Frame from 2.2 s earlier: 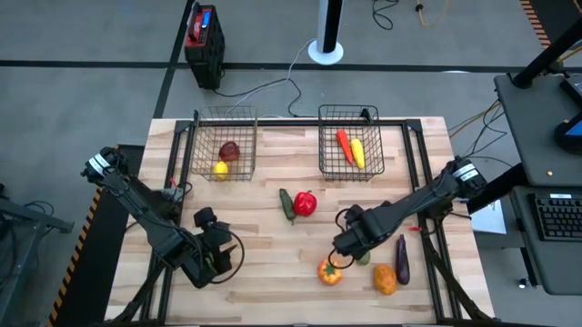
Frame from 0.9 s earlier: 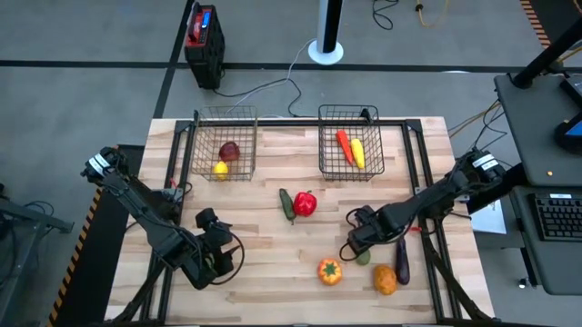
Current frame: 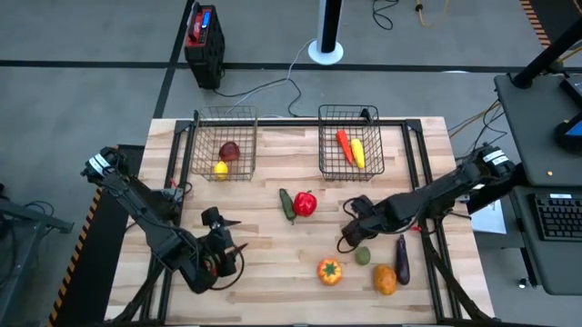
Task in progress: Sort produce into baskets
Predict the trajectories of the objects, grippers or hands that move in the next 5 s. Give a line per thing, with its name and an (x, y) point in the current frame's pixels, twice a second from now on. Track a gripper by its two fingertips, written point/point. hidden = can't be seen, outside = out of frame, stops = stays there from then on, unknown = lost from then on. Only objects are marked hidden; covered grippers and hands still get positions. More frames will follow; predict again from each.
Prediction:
small orange fruit: hidden (315, 214) (293, 205) (273, 194) (259, 176) (245, 158) (237, 162) (231, 166) stops
robot's left gripper: (241, 223)/(247, 243) (247, 237)/(251, 259) (227, 250)/(232, 275) (215, 230)/(224, 254) (213, 228)/(222, 252) (213, 228)/(222, 252) (214, 228)/(223, 252) (214, 228)/(223, 252) (215, 228)/(223, 252) (226, 247)/(228, 272) (247, 241)/(250, 264)
robot's right gripper: (354, 227)/(359, 224) (312, 217)/(314, 212) (297, 216)/(299, 208) (264, 195)/(267, 187) (244, 169)/(248, 162) (242, 162)/(247, 156) (241, 165)/(247, 157) (238, 167)/(244, 157) (245, 191)/(250, 178) (291, 221)/(293, 207) (327, 240)/(331, 225)

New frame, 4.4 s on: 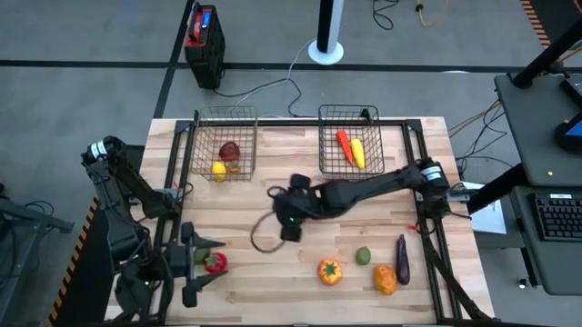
green cucumber: (287, 205) (287, 205) (287, 205) (287, 205) (287, 205) (286, 212) (284, 220) (282, 223) (280, 222) (283, 225) (287, 225)
robot's left gripper: (226, 246)/(228, 271) (242, 243)/(244, 267) (260, 221)/(259, 242) (277, 196)/(270, 213) (286, 194)/(278, 209) (286, 198)/(280, 209) (277, 213)/(276, 216) (279, 218)/(278, 222) (277, 218)/(277, 222) (283, 223)/(282, 228) (283, 220)/(282, 232)
robot's right gripper: (281, 215)/(283, 202) (324, 235)/(328, 221) (334, 236)/(340, 217) (335, 220)/(343, 201) (337, 215)/(345, 196) (337, 217)/(345, 198) (331, 221)/(339, 202) (309, 238)/(313, 218) (290, 238)/(295, 217) (281, 237)/(284, 220) (282, 232)/(284, 223)

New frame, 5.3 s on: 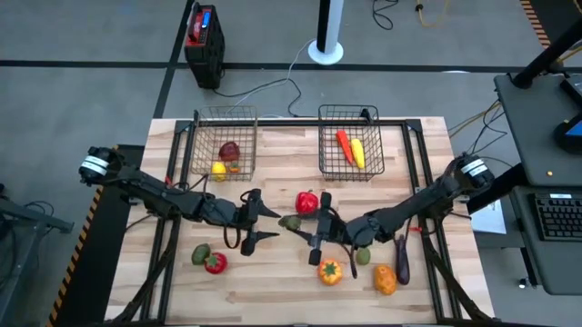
green cucumber: (290, 223) (316, 159) (324, 156) (332, 152) (339, 149) (341, 150) (343, 152) (341, 154) (336, 157) (330, 160) (330, 160)
robot's right gripper: (287, 226)/(289, 216) (312, 159)/(318, 153) (327, 129)/(334, 125) (332, 132)/(339, 130) (332, 139)/(338, 137) (333, 140)/(339, 138) (337, 144)/(343, 142) (337, 144)/(343, 142) (337, 147)/(346, 144) (338, 145)/(347, 142) (333, 147)/(341, 142)

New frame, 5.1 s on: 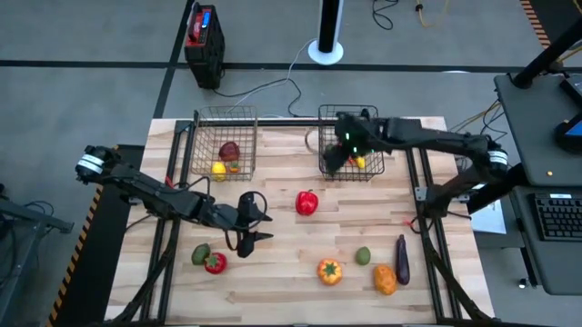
orange-yellow tomato: (329, 272) (329, 272) (329, 272) (329, 272) (328, 269) (327, 266) (327, 266) (328, 267) (327, 266) (326, 266) (318, 264)
robot's left gripper: (272, 221)/(272, 235) (259, 234)/(257, 250) (266, 241)/(264, 258) (279, 252)/(277, 268) (288, 256)/(285, 272) (288, 255)/(286, 271) (289, 256)/(287, 272) (289, 256)/(287, 272) (289, 256)/(287, 271) (289, 256)/(287, 271) (279, 247)/(277, 264)
robot's right gripper: (331, 154)/(338, 149) (329, 221)/(331, 211) (338, 270)/(341, 251) (332, 284)/(337, 260) (329, 284)/(336, 261) (329, 280)/(337, 258) (328, 280)/(335, 258) (329, 282)/(336, 258) (327, 281)/(334, 257) (325, 278)/(331, 255) (321, 276)/(325, 256)

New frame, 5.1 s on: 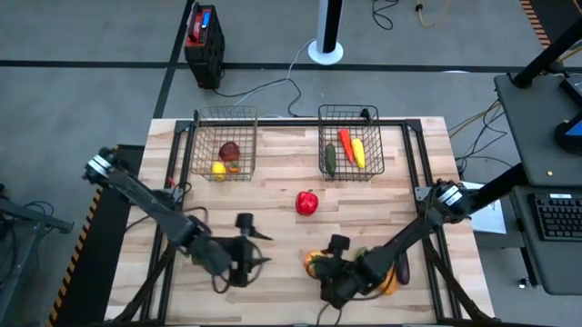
orange-yellow tomato: (316, 263) (280, 233) (277, 225) (275, 220) (275, 220) (275, 220) (275, 219) (274, 216) (266, 202) (242, 163) (220, 138)
robot's left gripper: (273, 241)/(271, 258) (247, 216)/(248, 234) (251, 221)/(253, 240) (254, 210)/(257, 224) (260, 213)/(263, 227) (271, 214)/(275, 228) (272, 215)/(275, 226) (271, 212)/(274, 223) (266, 199)/(269, 210) (236, 160)/(247, 169) (214, 134)/(226, 144)
robot's right gripper: (316, 273)/(320, 253) (282, 243)/(284, 222) (278, 233)/(280, 212) (277, 229)/(279, 208) (278, 230)/(279, 208) (278, 230)/(279, 208) (278, 230)/(280, 208) (278, 229)/(281, 204) (284, 226)/(287, 201) stops

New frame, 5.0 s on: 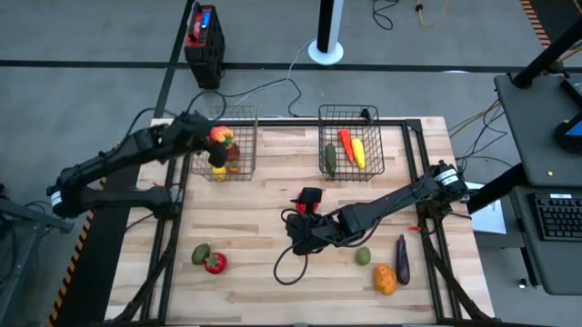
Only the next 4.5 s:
orange-yellow tomato: (220, 138) (230, 144) (235, 152) stops
dark red round fruit: (229, 152) hidden hidden hidden (225, 152) (224, 152) (222, 152) (220, 151) (217, 151) hidden
robot's left gripper: (214, 134)/(226, 144) (226, 139)/(235, 151) (232, 147)/(239, 158) (234, 151)/(240, 161) (235, 151)/(242, 161) (235, 148)/(243, 159) (231, 141)/(239, 154) (223, 134)/(232, 147) (217, 130)/(228, 144) (229, 135)/(239, 147)

